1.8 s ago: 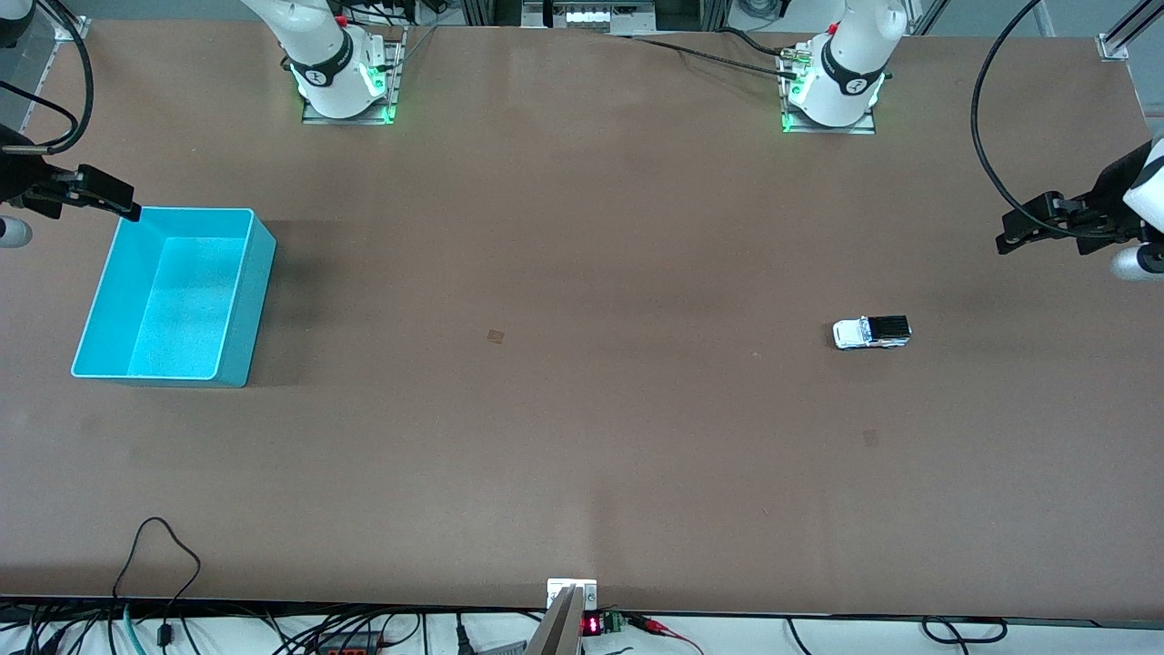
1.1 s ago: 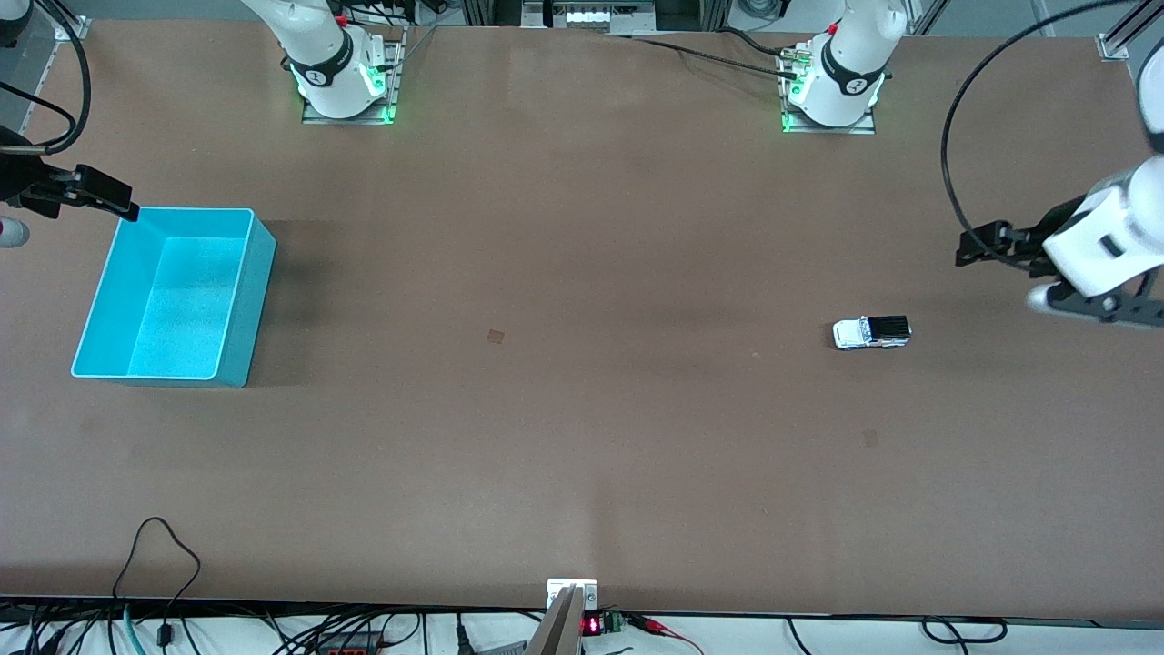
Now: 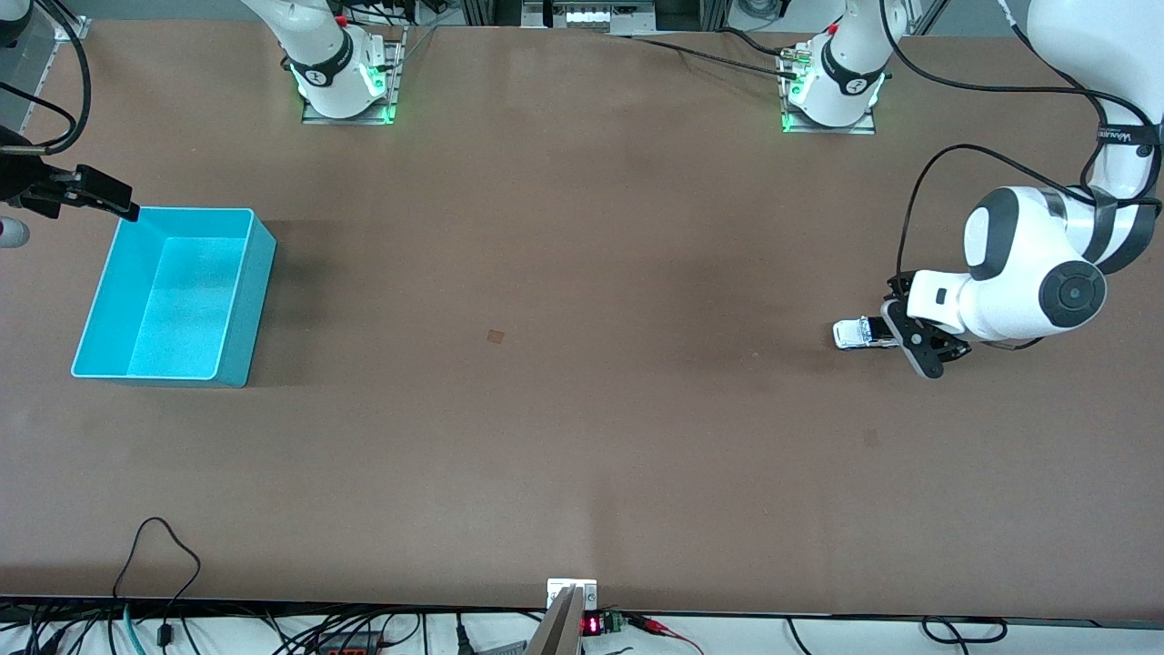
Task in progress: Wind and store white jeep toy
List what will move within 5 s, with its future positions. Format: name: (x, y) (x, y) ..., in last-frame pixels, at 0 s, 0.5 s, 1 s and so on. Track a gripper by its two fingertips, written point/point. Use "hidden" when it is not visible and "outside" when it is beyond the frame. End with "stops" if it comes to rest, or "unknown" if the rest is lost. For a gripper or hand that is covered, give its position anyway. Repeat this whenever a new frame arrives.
robot's left gripper: (890, 298)/(917, 342) (887, 300)/(901, 347) (885, 308)/(893, 355) (887, 305)/(893, 351) (885, 299)/(891, 345) (877, 302)/(882, 347) stops

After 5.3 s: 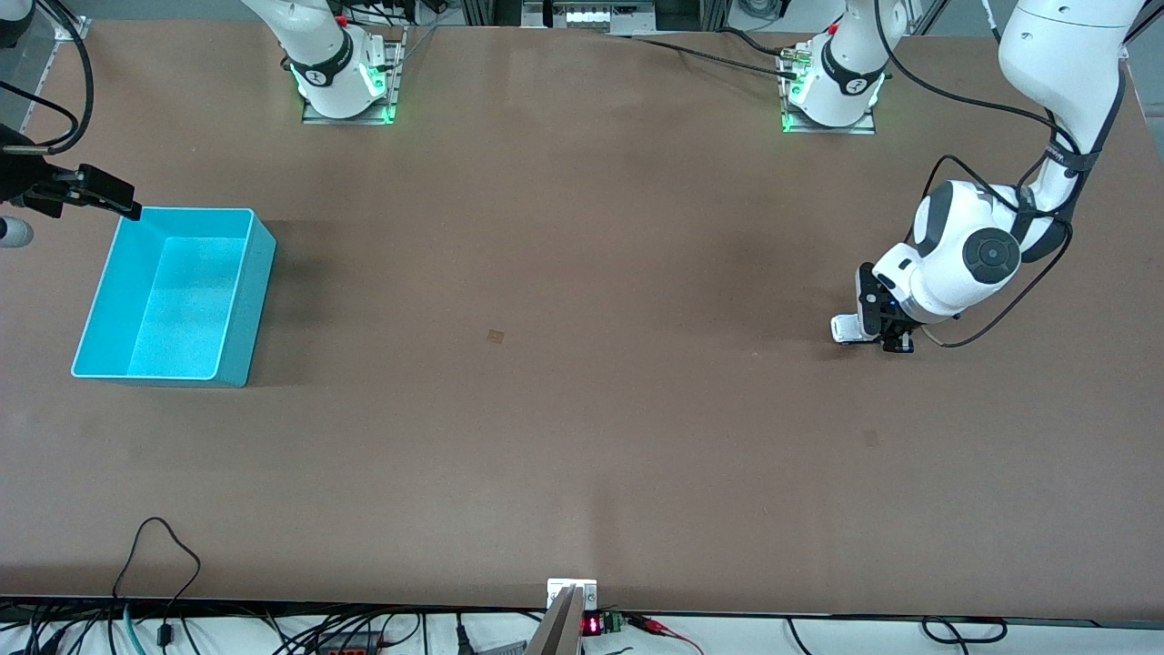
white toy jeep with black roof: (869, 327) (869, 327) (872, 327) (880, 326) (893, 326) (912, 325) (932, 323) (948, 321) (960, 320) stops
robot's left gripper: (876, 315)/(878, 339) (875, 315)/(878, 339) (878, 315)/(881, 339) (884, 314)/(887, 339) (899, 313)/(902, 338) (918, 312)/(922, 337) (941, 310)/(945, 334) (955, 309)/(958, 333) (968, 309)/(972, 333) (982, 308)/(985, 332) (976, 300)/(980, 341)

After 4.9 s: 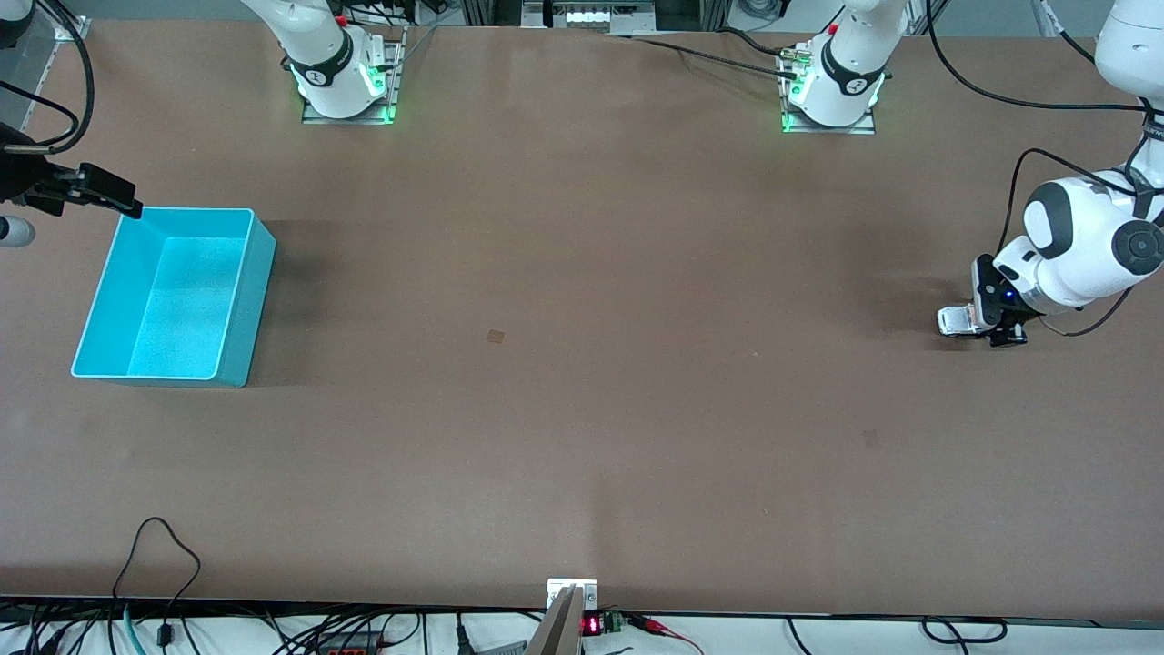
white toy jeep with black roof: (975, 320) (951, 320) (877, 322) (770, 322) (640, 324) (500, 324) (377, 324) (302, 324) (291, 324) stops
robot's left gripper: (977, 302)/(981, 335) (988, 297)/(988, 344) (977, 288)/(975, 339) (951, 294)/(950, 348) (933, 283)/(949, 339) (906, 290)/(949, 335) (908, 301)/(964, 331) (925, 320)/(989, 330) (958, 327)/(1024, 328) (980, 314)/(1051, 312) (994, 287)/(1067, 285)
robot's right gripper: (64, 209)/(136, 212) (64, 209)/(136, 212) (64, 209)/(136, 212) (65, 209)/(136, 212) (65, 209)/(136, 212) (65, 209)/(136, 212) (65, 209)/(136, 212) (65, 209)/(136, 212) (68, 211)/(139, 214) (97, 226)/(166, 225) (141, 245)/(207, 239)

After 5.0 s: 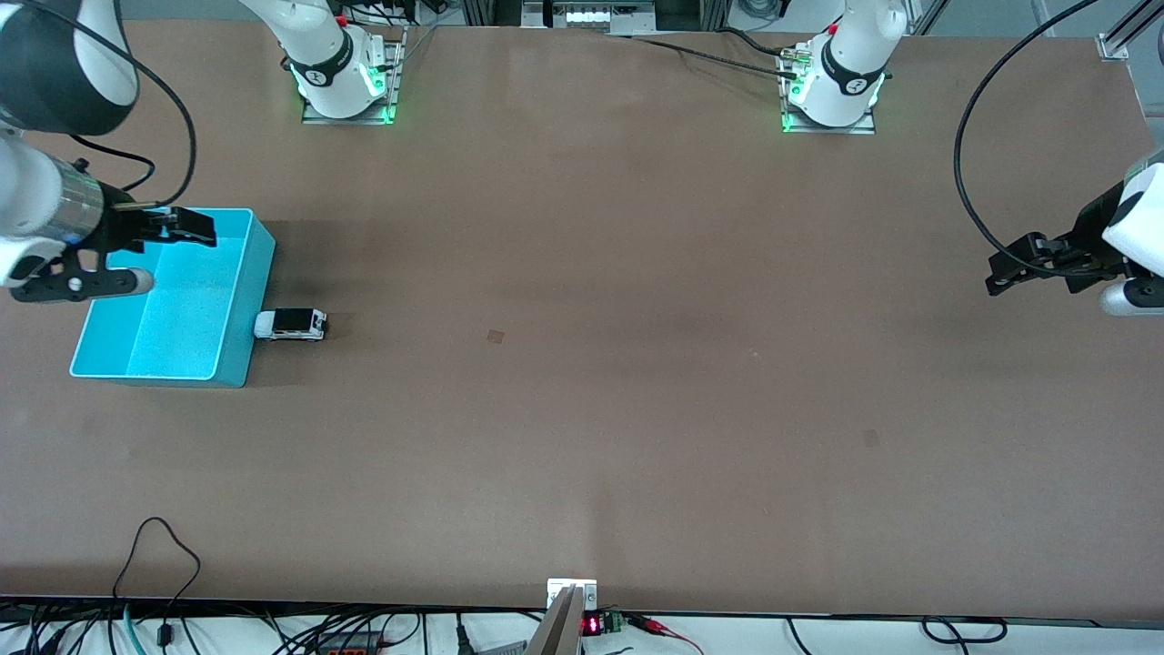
robot's left gripper: (993, 287)/(1066, 285) (994, 280)/(1068, 279) (998, 269)/(1074, 271) (995, 260)/(1070, 262) (996, 256)/(1071, 259) stops
robot's right gripper: (143, 245)/(208, 240) (194, 271)/(249, 244) (225, 290)/(264, 249) (235, 305)/(265, 261) (256, 322)/(276, 276) (273, 338)/(284, 292) (281, 346)/(290, 300) (290, 349)/(298, 305) (295, 350)/(302, 306) (297, 348)/(303, 312) (299, 342)/(303, 318)

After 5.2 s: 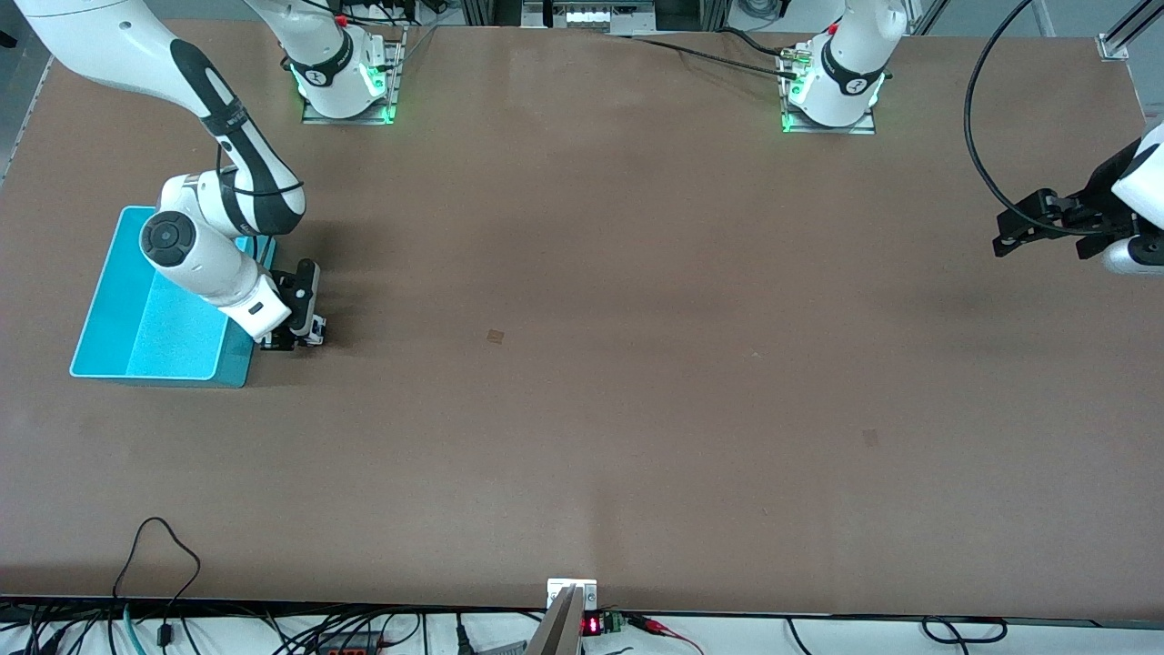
white toy jeep with black roof: (289, 329) (292, 324) (296, 315) (260, 291) (208, 264) (183, 262) (163, 264) (161, 279) (168, 289) (182, 296) (192, 299)
robot's right gripper: (299, 342)/(303, 318) (303, 345)/(310, 321) (293, 330)/(308, 306) (248, 308)/(275, 288) (188, 284)/(222, 273) (152, 272)/(186, 268) (141, 276)/(173, 277) (136, 296)/(165, 298) (147, 304)/(175, 305) (163, 311)/(190, 312) (175, 316)/(201, 317)

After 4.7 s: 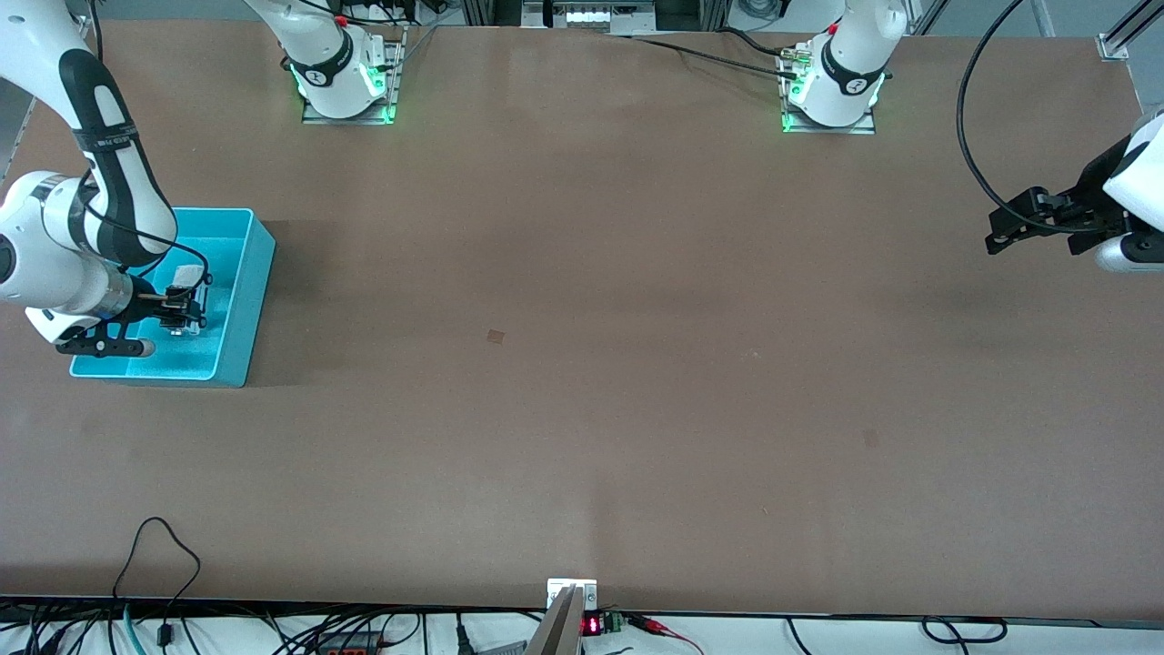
robot's right gripper: (168, 314)/(195, 315) (176, 316)/(202, 317) (181, 316)/(207, 317) (187, 312)/(213, 314) (191, 311)/(216, 313) (179, 310)/(223, 313) (171, 315)/(218, 317) (142, 300)/(194, 302) (84, 272)/(148, 273) (31, 244)/(105, 245) (38, 231)/(115, 229)

